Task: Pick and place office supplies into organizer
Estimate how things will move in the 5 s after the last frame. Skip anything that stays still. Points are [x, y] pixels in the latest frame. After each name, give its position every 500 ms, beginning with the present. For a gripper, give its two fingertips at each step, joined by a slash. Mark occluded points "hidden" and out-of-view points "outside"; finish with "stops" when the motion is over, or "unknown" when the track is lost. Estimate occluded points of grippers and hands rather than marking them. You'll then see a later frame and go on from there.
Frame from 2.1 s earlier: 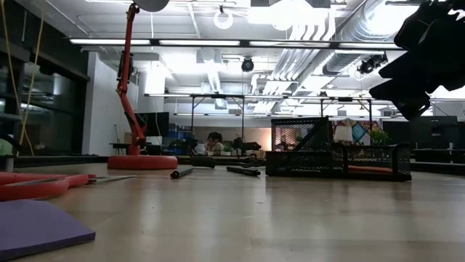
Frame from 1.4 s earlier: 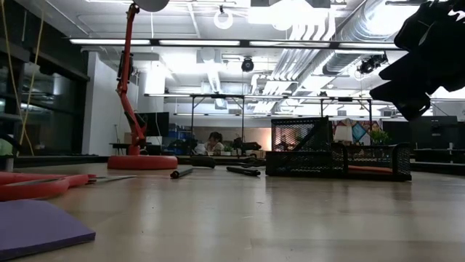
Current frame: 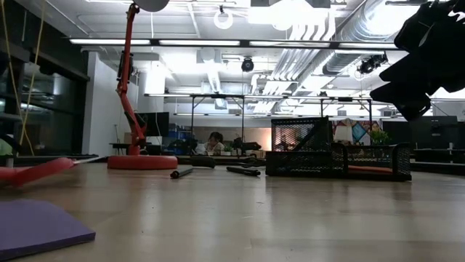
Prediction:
red-handled scissors: [38, 171] [81, 122] [133, 84] [182, 71] [223, 36] [252, 24] [266, 49] [279, 74] [282, 85] [283, 93] [282, 101]
robot's left gripper: outside [29, 100]/[25, 102] [127, 66]/[126, 67] [188, 44]/[188, 43] outside outside [267, 3]/outside [272, 30]/[272, 26] [283, 40]/[283, 32] [282, 46]/[283, 28] [278, 68]/[283, 44]
robot's right gripper: [380, 79]/[369, 96] [380, 79]/[370, 96] [381, 84]/[371, 100] [383, 90]/[372, 106] [386, 105]/[376, 117] [395, 117]/[383, 128] stops

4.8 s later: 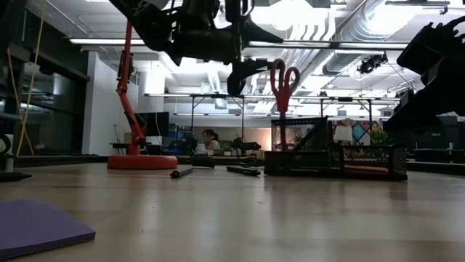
red-handled scissors: [283, 98] [279, 104] [288, 98] [291, 100] [292, 101] [292, 101] [292, 101] [294, 105] [301, 114] [312, 126] [312, 126]
robot's left gripper: [281, 57]/[283, 36] [278, 69]/[282, 45] [285, 52]/[289, 28] [281, 65]/[286, 44] [282, 60]/[284, 34] [281, 53]/[280, 27] [288, 65]/[288, 63] [286, 68]/[286, 68] [299, 73]/[299, 73] [289, 56]/[289, 56] [263, 80]/[263, 80]

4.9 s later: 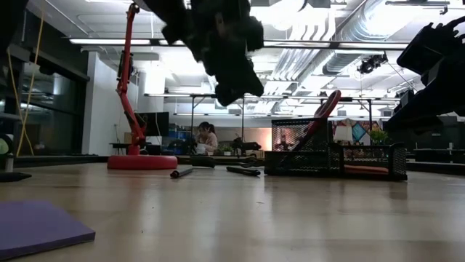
robot's left gripper: [263, 82]/[263, 82] [268, 90]/[268, 90] [218, 95]/[218, 95] [150, 74]/[150, 74] [148, 99]/[148, 99] [152, 97]/[152, 97] [163, 101]/[164, 99] [146, 111]/[146, 109] [167, 96]/[168, 95] [158, 103]/[158, 102] [164, 110]/[169, 103]

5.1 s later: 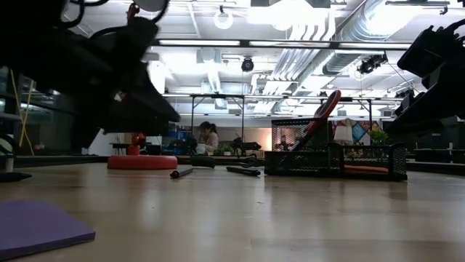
black pen: [182, 172] [182, 172] [182, 172] [182, 172] [182, 172] [182, 172] [182, 172] [180, 173] [179, 171] [185, 148] [217, 97]
robot's left gripper: [170, 119]/[179, 109] [168, 131]/[194, 117] [175, 147]/[199, 139] [173, 155]/[195, 149] [167, 166]/[189, 162] [169, 166]/[191, 162] [172, 172]/[193, 170] [183, 173]/[186, 173] [183, 165]/[185, 165] [184, 139]/[185, 139] [206, 86]/[207, 86]
robot's right gripper: [397, 123]/[385, 133] [399, 126]/[386, 135] [400, 131]/[387, 139] [401, 133]/[389, 140] [406, 135]/[393, 143] stops

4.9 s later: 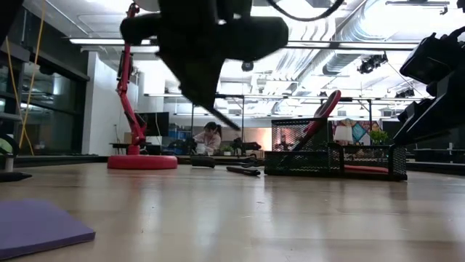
black pen: [209, 108] [250, 49] [250, 69] [255, 85] [264, 95] [288, 98] [296, 140] stops
robot's left gripper: [205, 96]/[207, 97] [242, 38]/[243, 38] [250, 37]/[250, 38] [249, 74]/[250, 74] [255, 82]/[255, 83] [271, 79]/[271, 79] [266, 88]/[265, 89] [247, 69]/[249, 69] [250, 48]/[250, 45] [257, 87]/[251, 89] [256, 81]/[253, 82]

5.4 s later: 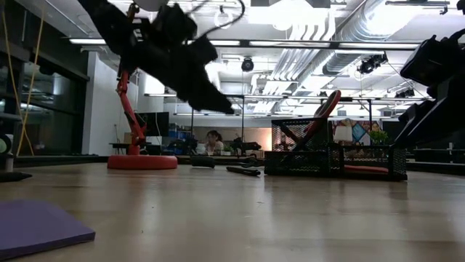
robot's left gripper: [235, 104]/[233, 98] [221, 136]/[217, 128] [222, 121]/[208, 113] [231, 112]/[219, 107] [244, 107]/[243, 96] [255, 108]/[257, 104] [247, 121]/[249, 118] [237, 78]/[240, 74] [257, 65]/[259, 61] [289, 83]/[292, 81] [260, 132]/[260, 132]

